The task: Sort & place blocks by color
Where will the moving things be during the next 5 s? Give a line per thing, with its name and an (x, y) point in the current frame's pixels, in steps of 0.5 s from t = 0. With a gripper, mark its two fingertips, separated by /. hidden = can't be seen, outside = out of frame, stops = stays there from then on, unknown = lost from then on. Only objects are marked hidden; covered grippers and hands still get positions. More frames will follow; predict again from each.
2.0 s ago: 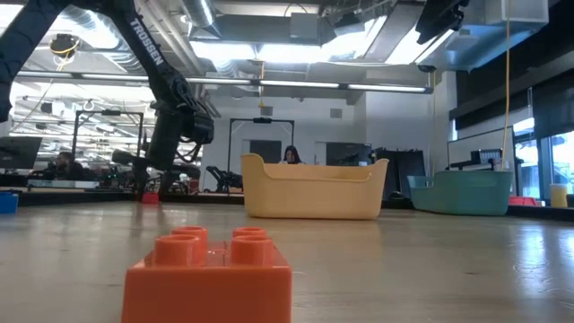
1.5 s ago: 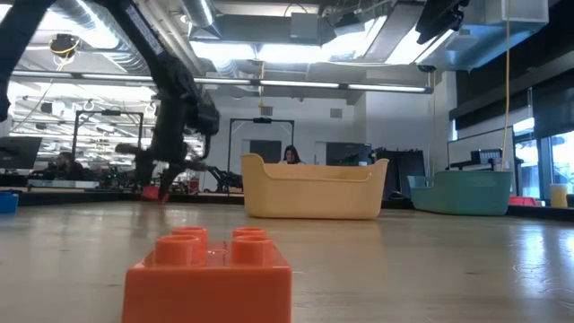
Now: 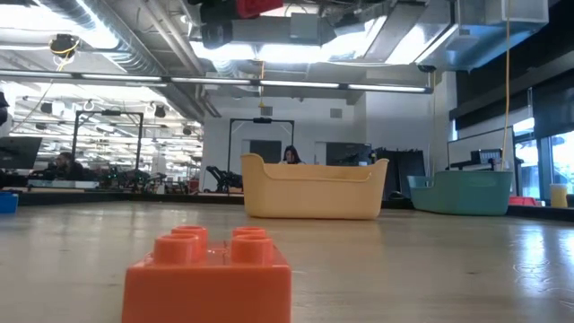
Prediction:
robot's left gripper: (258, 10)/outside (258, 8)/outside (258, 6)/outside (259, 5)/outside (260, 3)/outside (262, 1)/outside (261, 2)/outside (266, 19)/outside (256, 19)/outside (250, 27)/(252, 6) (250, 16)/outside
robot's right gripper: outside outside outside outside outside outside outside outside outside outside/(414, 2) outside

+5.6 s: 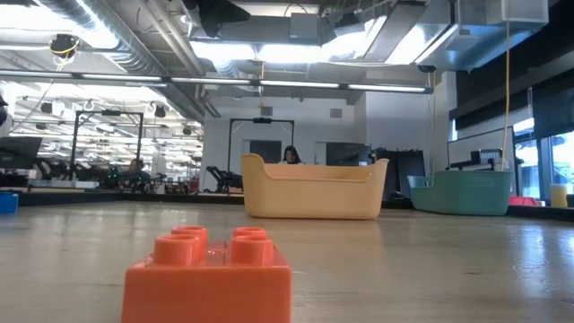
blue block: (4, 203) (4, 203) (4, 203) (4, 203) (4, 203) (4, 203) (4, 203) (4, 203) (4, 203) (4, 203) (16, 204)
robot's left gripper: (250, 15)/outside (250, 15)/outside (250, 16)/outside (250, 17)/outside (238, 37)/(234, 19) (125, 93)/(135, 81) (44, 83)/(66, 80) outside outside outside outside/(2, 201)
robot's right gripper: outside outside outside outside outside outside outside outside/(431, 8) (418, 4)/(424, 13) (416, 8)/(421, 15) (417, 9)/(420, 15)

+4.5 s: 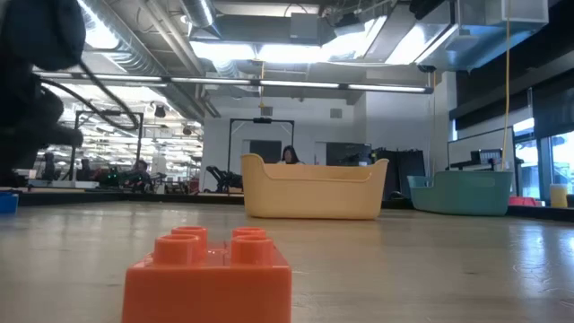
blue block: (4, 203) (16, 204) (23, 205) (22, 205) (24, 205) (90, 141) (197, 34) hidden hidden hidden hidden
robot's left gripper: outside outside/(2, 201) outside/(12, 170) outside/(7, 200) outside/(6, 222) (12, 203)/(33, 204) (175, 57)/(185, 42) outside outside stops
robot's right gripper: (416, 8)/(421, 15) (417, 9)/(420, 15) (417, 8)/(420, 14) (415, 6)/(418, 13) (415, 6)/(418, 13) (415, 6)/(417, 13) outside outside outside outside outside

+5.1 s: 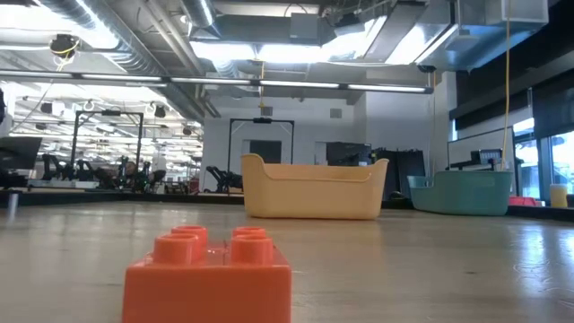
blue block: hidden hidden (303, 24) (372, 89) (424, 125) hidden hidden hidden hidden hidden hidden
robot's left gripper: outside outside outside outside (212, 2)/outside (213, 3)/outside (213, 5)/outside (213, 5)/outside (209, 15)/outside (231, 23)/outside (207, 57)/(194, 5)
robot's right gripper: outside outside (305, 15)/(305, 12) (376, 82)/(382, 80) (434, 128)/(440, 126) (437, 170)/(443, 167) (457, 188)/(464, 185) (454, 186)/(464, 182) (407, 79)/(414, 84) outside/(428, 1) outside

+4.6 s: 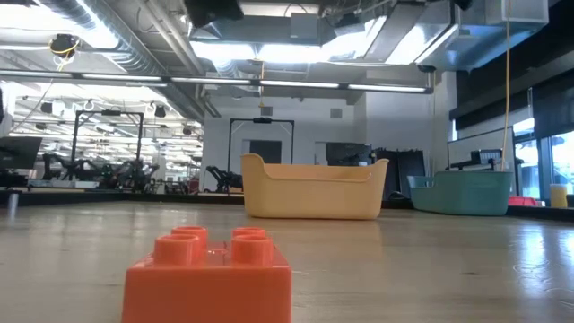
orange block: (208, 284) (208, 284) (208, 284) (211, 290) (211, 293) (205, 295) (222, 287) (256, 243) (305, 115) (301, 121) (309, 142)
robot's left gripper: (236, 17)/outside (199, 65)/(181, 12) (211, 106)/(178, 35) (270, 230)/(220, 211) (247, 234)/(198, 225) (233, 260)/(168, 264) outside (212, 283)/(200, 287) (306, 113)/(317, 97) (305, 129)/(312, 124) (314, 157)/(319, 151)
robot's right gripper: outside outside outside outside outside outside outside outside outside (431, 8)/(424, 17) (410, 30)/(407, 38)

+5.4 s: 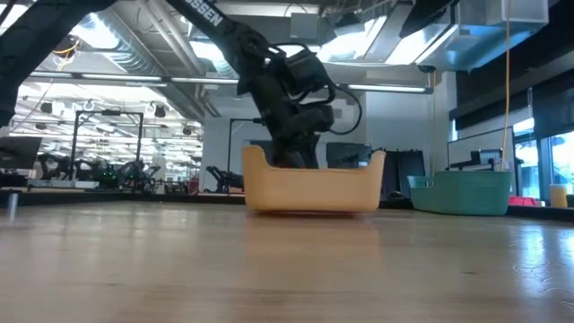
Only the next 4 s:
robot's left gripper: (316, 190)/(320, 187) (316, 193)/(322, 189) (318, 176)/(325, 170) (308, 86)/(312, 67) (295, 37)/(304, 7) (253, 40)/(257, 12) (222, 6)/outside outside outside
robot's right gripper: (406, 28)/(403, 35) (406, 28)/(404, 35) (408, 25)/(404, 34) (435, 7)/(423, 22) outside outside/(436, 26) (569, 51)/(500, 71) outside/(556, 126) outside

